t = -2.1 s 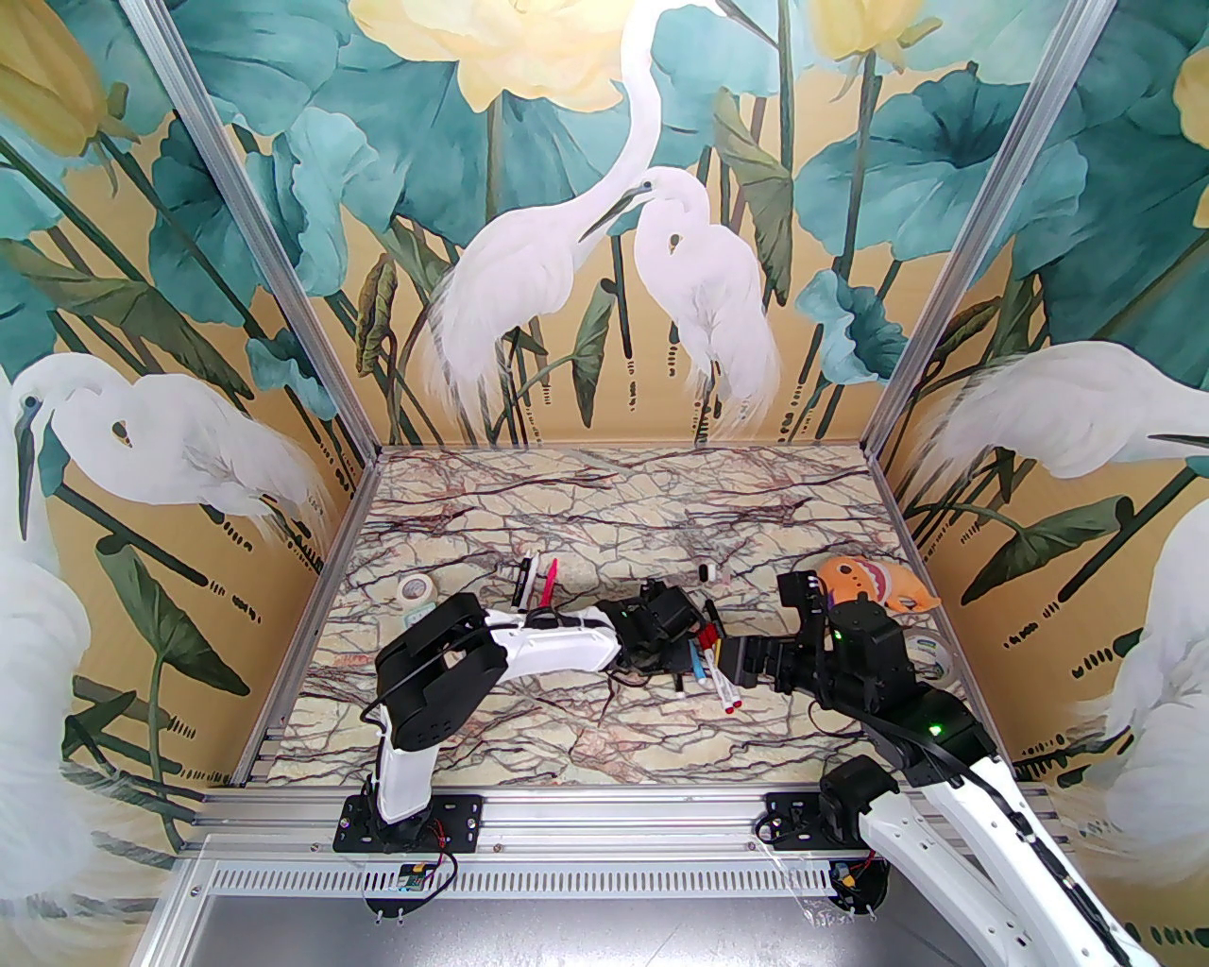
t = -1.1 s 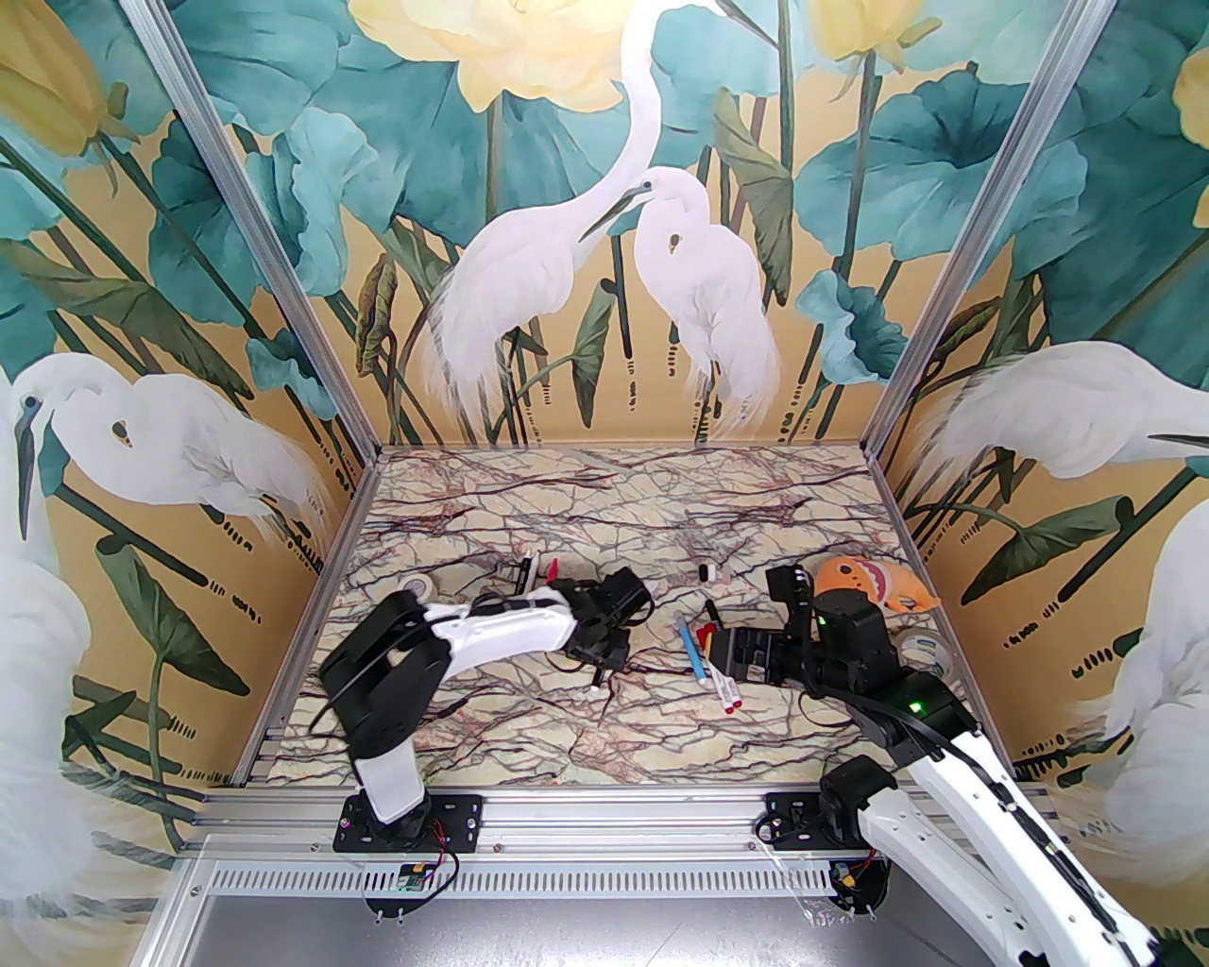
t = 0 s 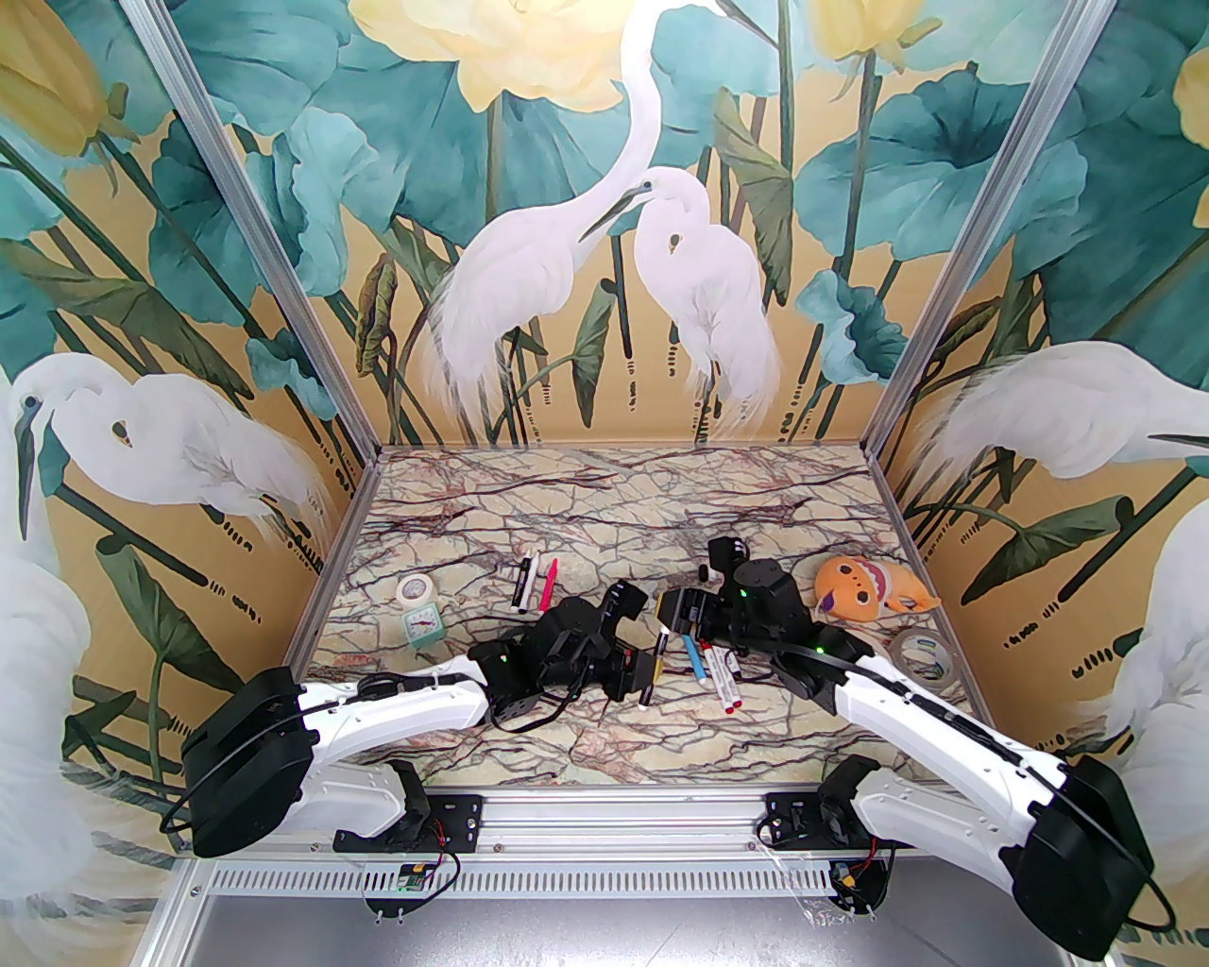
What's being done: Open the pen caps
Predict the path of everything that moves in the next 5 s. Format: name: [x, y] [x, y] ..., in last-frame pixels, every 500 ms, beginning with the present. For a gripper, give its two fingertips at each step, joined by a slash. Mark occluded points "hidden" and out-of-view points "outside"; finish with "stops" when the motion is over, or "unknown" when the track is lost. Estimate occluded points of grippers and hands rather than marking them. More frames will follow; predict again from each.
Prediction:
black pen: [656, 663] [657, 663] [659, 663] [662, 661] [660, 662] [656, 664] [654, 665] [654, 666] [655, 668] [644, 665] [622, 657]
left gripper: [661, 669]/[656, 663] [663, 669]/[657, 663] [665, 669]/[659, 663] [668, 667]/[662, 661] [669, 665]/[664, 660] [670, 663]/[664, 658] [670, 663]/[664, 659] [667, 672]/[662, 666] [665, 682]/[659, 674] [657, 677]/[650, 670] [637, 661]/[633, 655]
right gripper: [657, 606]/[669, 621] [654, 608]/[664, 621] [654, 610]/[662, 620] [655, 613]/[661, 619] [654, 613]/[660, 618] [653, 611]/[659, 617] [654, 606]/[660, 612] [668, 587]/[674, 592] [681, 567]/[687, 573] [699, 559]/[705, 564] [727, 567]/[733, 572]

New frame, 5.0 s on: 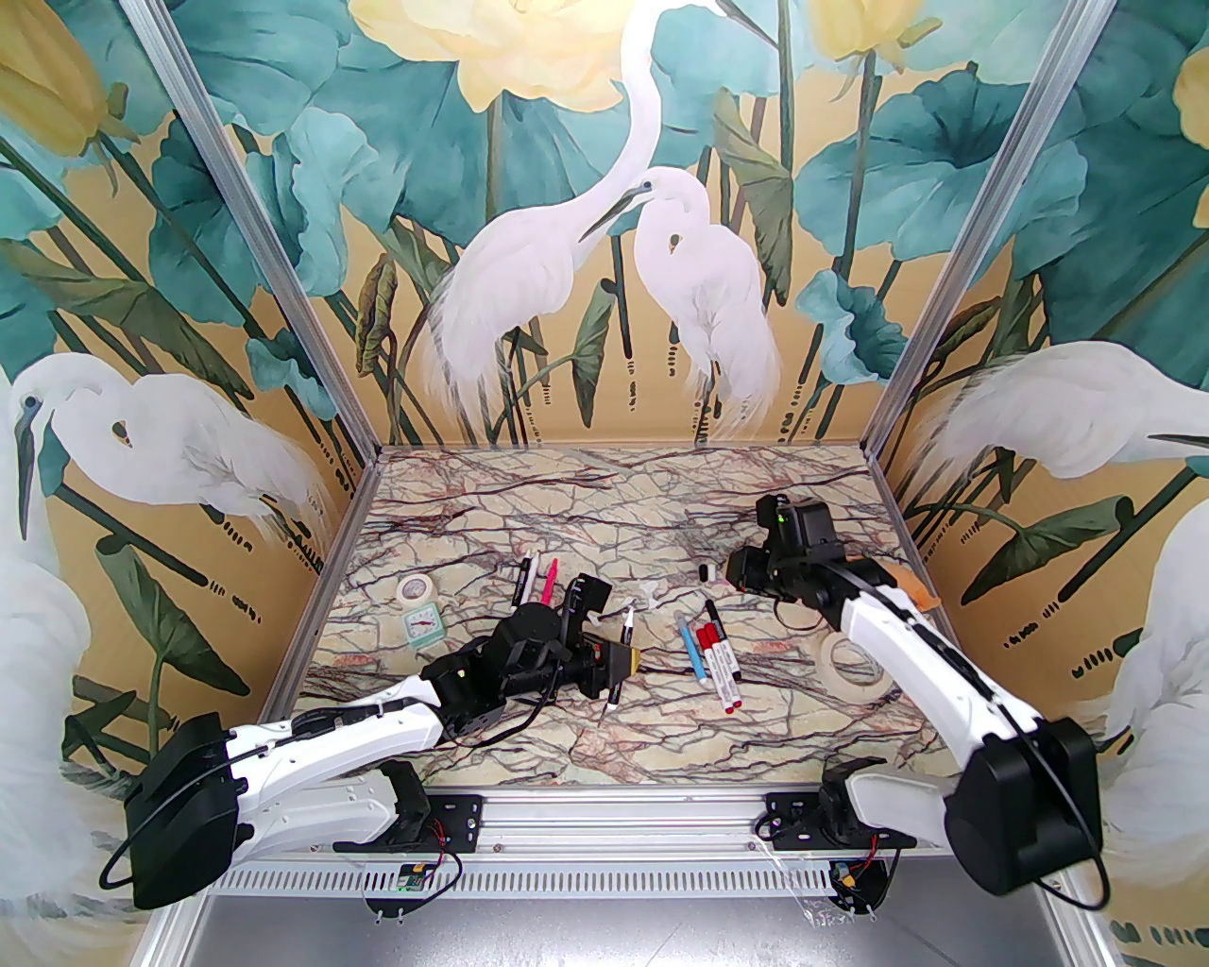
black pen: [622, 657] [622, 657] [622, 657] [626, 659] [627, 659] [627, 659] [625, 655] [614, 633] [598, 614] [580, 595] [569, 591]
left gripper: [637, 661]/[633, 655] [637, 661]/[633, 655] [637, 661]/[633, 655] [642, 662]/[637, 657] [644, 663]/[638, 657] [644, 663]/[638, 657] [641, 658]/[635, 653] [626, 635]/[619, 631] [607, 614]/[598, 611] [586, 593]/[576, 591] [575, 592]/[565, 590]
right gripper: [727, 567]/[733, 572] [729, 561]/[737, 565] [729, 565]/[737, 567] [728, 566]/[737, 568] [726, 566]/[738, 568] [725, 565]/[739, 568] [724, 566]/[740, 571] [725, 574]/[736, 583] [725, 604]/[736, 612] [723, 638]/[737, 644] [721, 637]/[734, 643]

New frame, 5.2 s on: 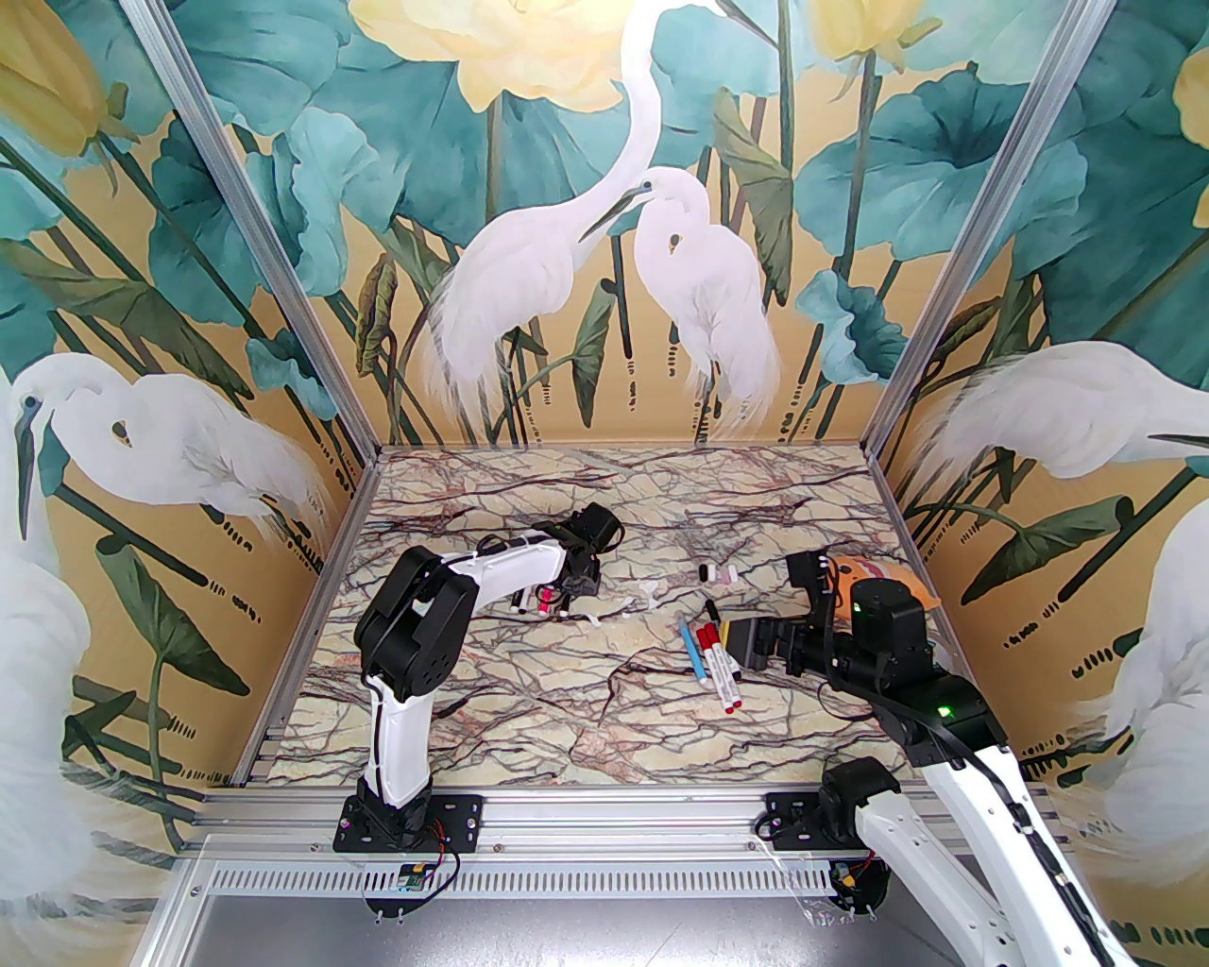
blue pen: [691, 650] [691, 650] [691, 650] [691, 650] [691, 650] [691, 650] [691, 650] [691, 650] [687, 643] [668, 632] [647, 628]
translucent blue pen cap: [682, 621] [682, 621] [682, 621] [682, 621] [682, 621] hidden hidden hidden hidden hidden [650, 594]
left gripper: [571, 591]/[561, 589] [571, 591]/[561, 589] [577, 590]/[558, 586] [586, 578]/[565, 570] [604, 612]/[574, 592] [594, 639]/[561, 613] [591, 644]/[557, 618] [589, 645]/[555, 623] [607, 654]/[578, 638] [641, 645]/[619, 637] [662, 630]/[642, 629]
right gripper: [720, 636]/[733, 642] [720, 636]/[733, 642] [720, 636]/[733, 642] [725, 633]/[739, 638] [700, 637]/[716, 643] [677, 625]/[695, 626] [673, 621]/[690, 620] [675, 621]/[687, 619] [673, 608]/[682, 608] [659, 589]/[667, 594] [644, 583]/[650, 590]

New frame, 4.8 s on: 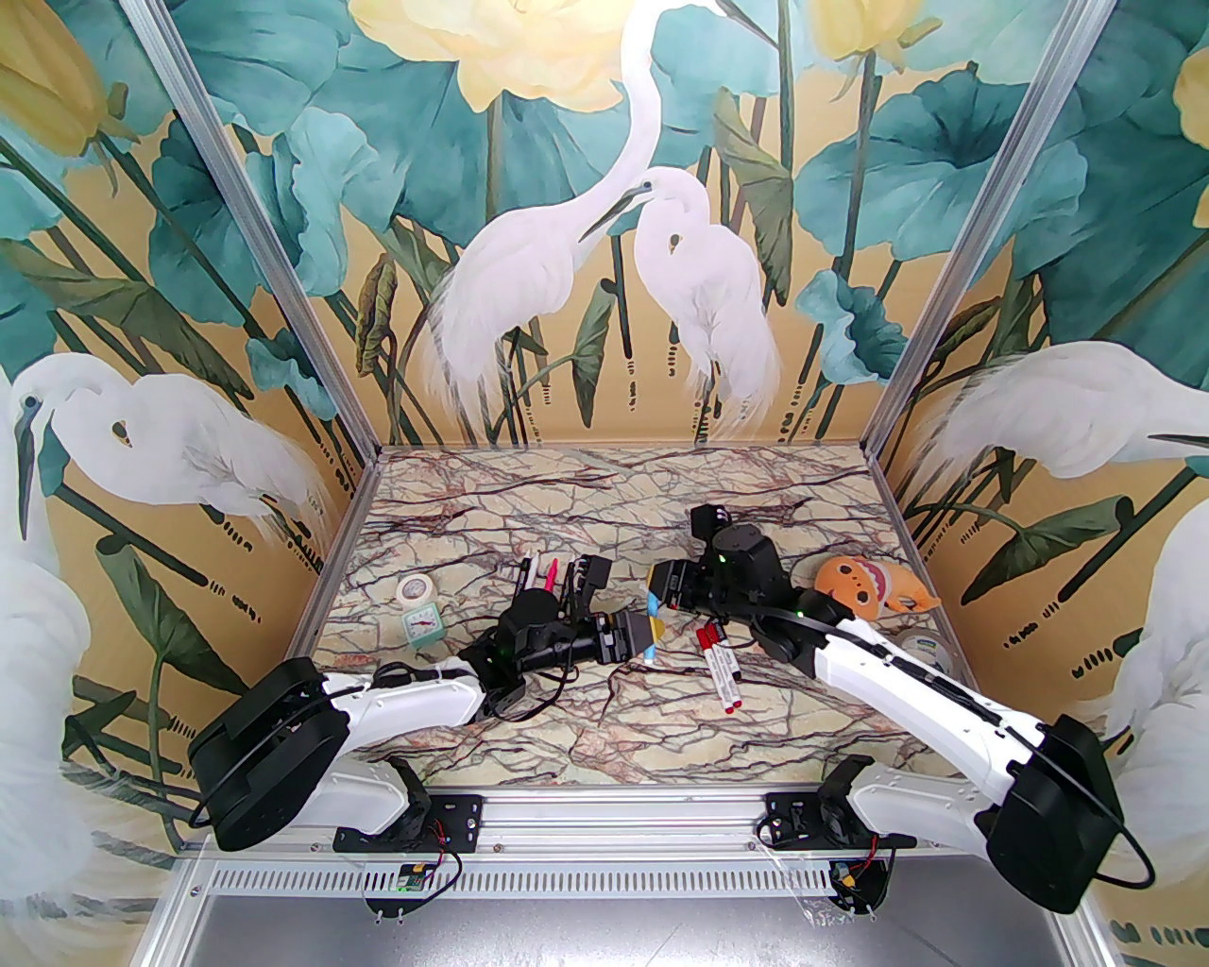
blue pen: [652, 625] [640, 633] [642, 636] [641, 645] [641, 647] [643, 647] [644, 646] [648, 660] [652, 677] [649, 680] [628, 661]
left gripper: [663, 631]/[642, 629] [661, 629]/[642, 629] [661, 635]/[654, 633] [661, 645]/[655, 642] [662, 649]/[656, 646] [662, 649]/[657, 645] [663, 648]/[657, 644] [666, 664]/[661, 660] [671, 683]/[665, 680] [668, 687]/[663, 683] [647, 667]/[641, 663]
right gripper: [648, 580]/[654, 587] [638, 587]/[644, 593] [640, 587]/[646, 595] [636, 597]/[642, 603] [635, 600]/[641, 606] [635, 600]/[641, 605] [635, 599]/[642, 605] [646, 582]/[653, 588] [659, 562]/[667, 567] [667, 554]/[675, 560] [689, 578]/[696, 584]

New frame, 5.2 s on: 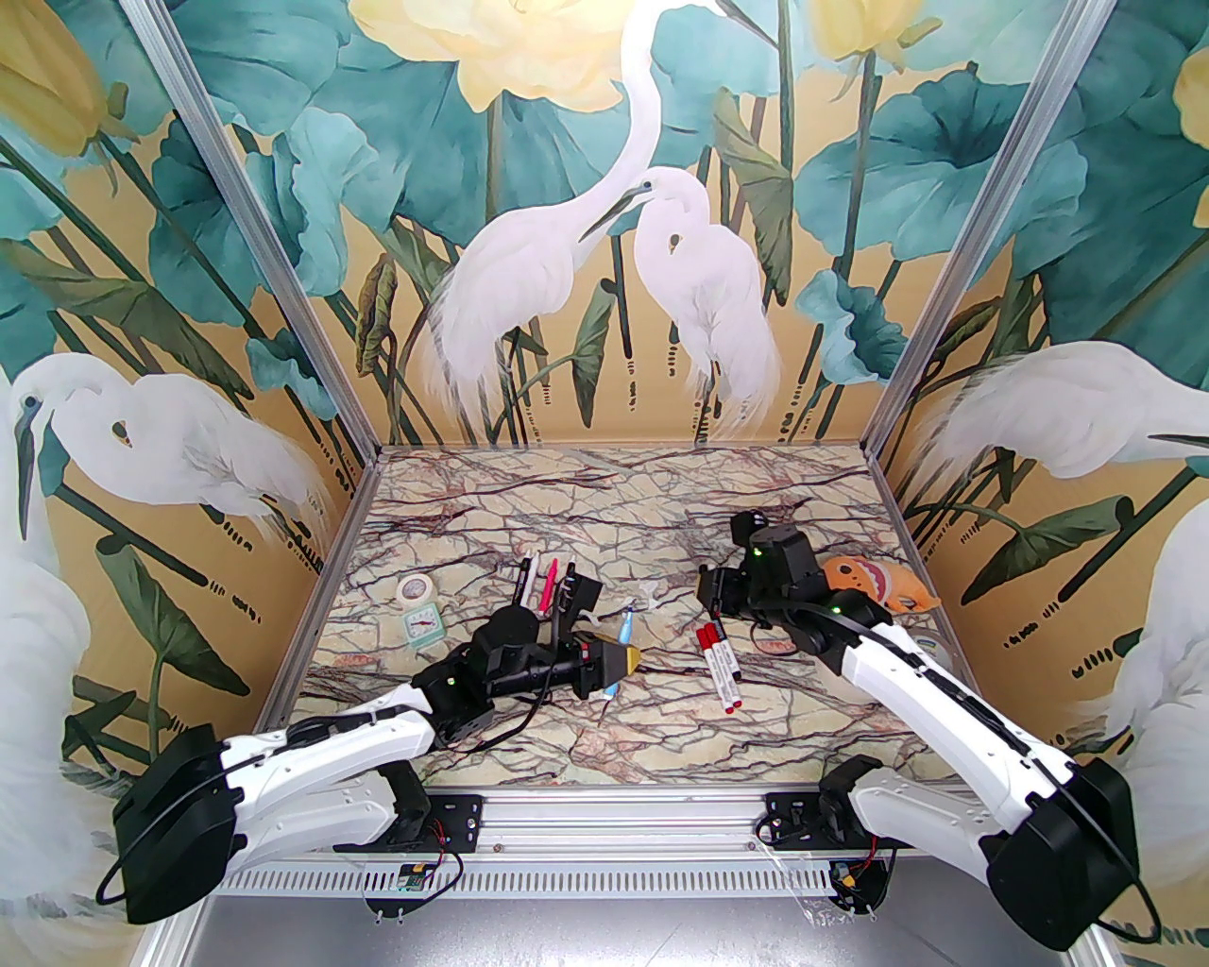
blue pen: [620, 653] [608, 661] [599, 667] [599, 667] [599, 667] [599, 667] [596, 640] [592, 605] [590, 596] [583, 590] [582, 589]
left gripper: [638, 659]/[633, 655] [626, 666]/[620, 662] [616, 672]/[610, 667] [617, 672]/[611, 667] [618, 672]/[612, 667] [618, 672]/[612, 667] [610, 648]/[603, 643] [604, 613]/[595, 609] [597, 600]/[587, 598] [588, 596]/[578, 594] [586, 595]/[576, 593]
right gripper: [697, 587]/[705, 593] [720, 579]/[728, 583] [739, 572]/[746, 574] [739, 570]/[746, 572] [737, 568]/[749, 570] [737, 568]/[753, 572] [722, 593]/[736, 600] [710, 618]/[722, 626] stops

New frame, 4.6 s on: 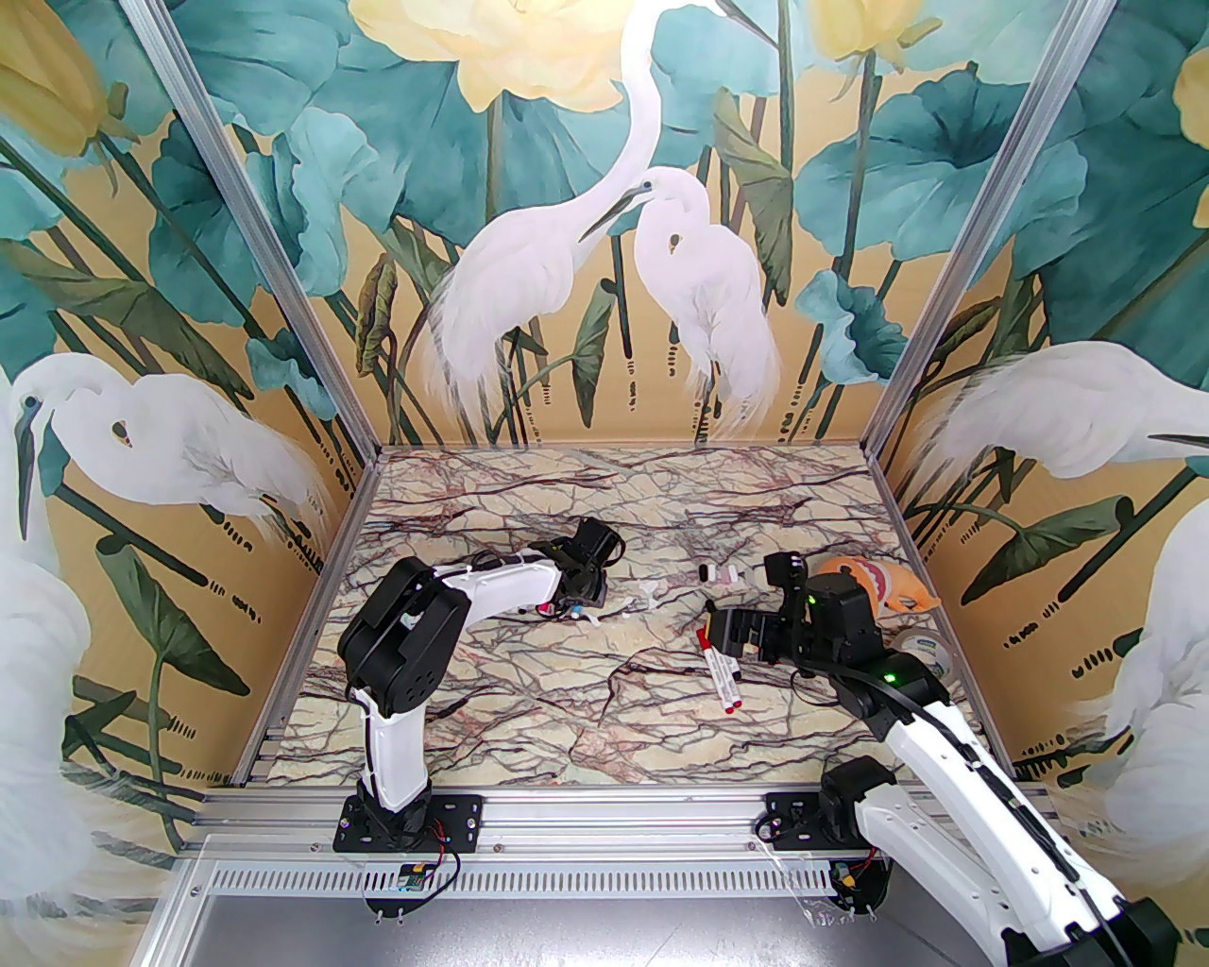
white marker with red cap: [716, 672] [716, 672] [716, 672] [716, 672] [716, 672] [716, 672] [716, 672] [708, 672] [689, 668] [663, 623] [642, 614]
left gripper: [586, 595]/[576, 593] [586, 595]/[576, 593] [591, 595]/[572, 591] [604, 591]/[586, 582] [614, 607]/[590, 593] [612, 617]/[585, 601] [608, 625]/[578, 608] [608, 625]/[578, 608] [608, 627]/[578, 612] [629, 642]/[603, 627] [652, 629]/[631, 625]
right gripper: [707, 627]/[718, 635] [707, 627]/[718, 635] [707, 627]/[718, 635] [710, 633]/[722, 640] [696, 633]/[712, 639] [694, 643]/[712, 645] [695, 655]/[714, 653] [697, 661]/[710, 657] [678, 653]/[691, 651] [654, 606]/[663, 610] [635, 595]/[642, 602]

